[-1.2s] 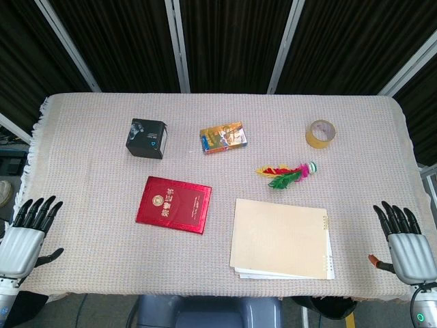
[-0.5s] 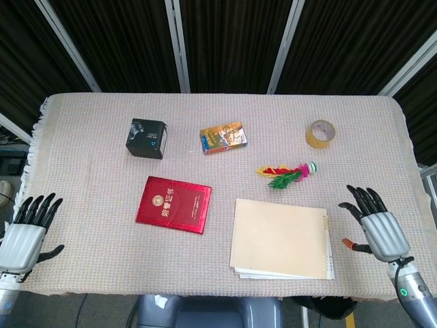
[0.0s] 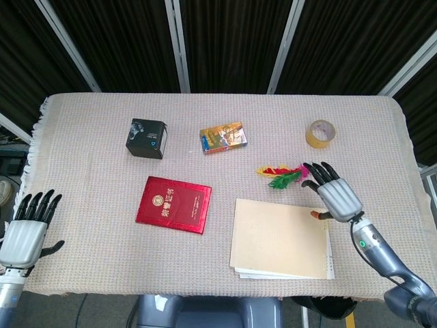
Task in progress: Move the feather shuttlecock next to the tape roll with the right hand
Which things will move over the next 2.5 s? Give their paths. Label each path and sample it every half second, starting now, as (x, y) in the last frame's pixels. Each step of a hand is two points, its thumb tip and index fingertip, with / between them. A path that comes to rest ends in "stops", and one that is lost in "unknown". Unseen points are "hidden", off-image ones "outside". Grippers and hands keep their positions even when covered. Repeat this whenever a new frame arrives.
colorful feather shuttlecock: (287, 174) (286, 173) (286, 171) (301, 158) (319, 150) (326, 148)
right robot hand: (311, 213)/(302, 185) (296, 198)/(286, 173) (285, 187)/(279, 169) (304, 170)/(298, 153) (326, 159)/(318, 138) (328, 180)/(319, 143)

